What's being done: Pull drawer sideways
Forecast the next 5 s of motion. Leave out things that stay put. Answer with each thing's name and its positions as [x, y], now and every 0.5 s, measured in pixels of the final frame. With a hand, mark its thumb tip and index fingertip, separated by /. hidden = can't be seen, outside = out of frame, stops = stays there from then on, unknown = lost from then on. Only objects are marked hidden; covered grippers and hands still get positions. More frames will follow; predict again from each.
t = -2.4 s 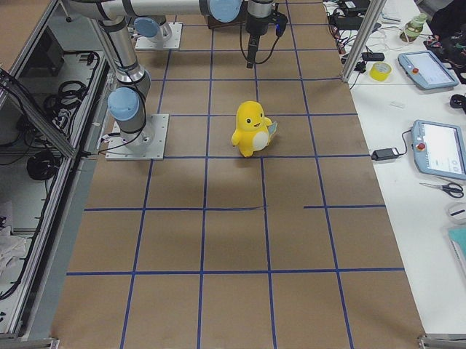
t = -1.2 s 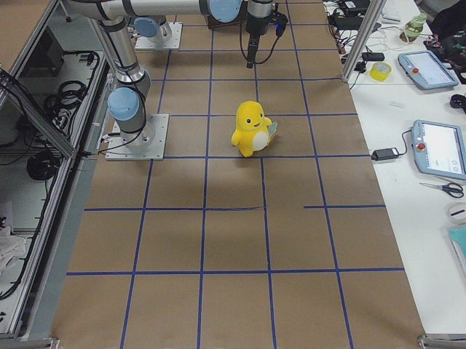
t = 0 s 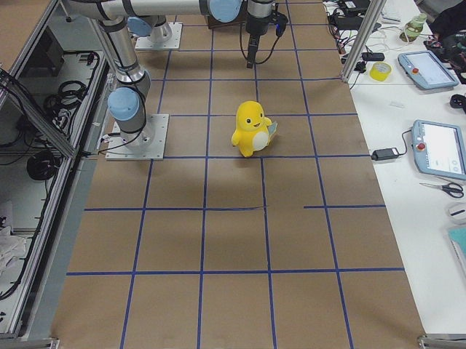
human hand on the left: outside outside outside outside outside outside outside [72, 35]/[67, 36] [46, 108]/[40, 111] [23, 172]/[17, 177] outside
human hand on the right: outside outside outside outside outside outside outside outside outside [78, 117]/[82, 115] [48, 199]/[47, 205]

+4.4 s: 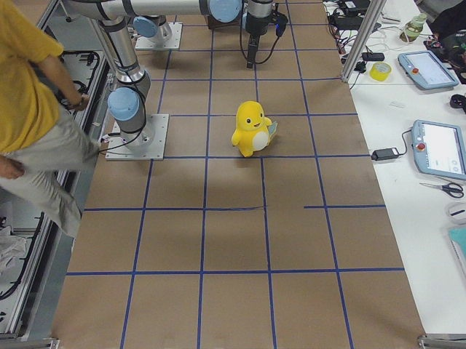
human hand on the right: [82, 107]/[87, 103] [52, 189]/[52, 193] [21, 271]/[17, 284] outside outside outside outside outside outside outside outside

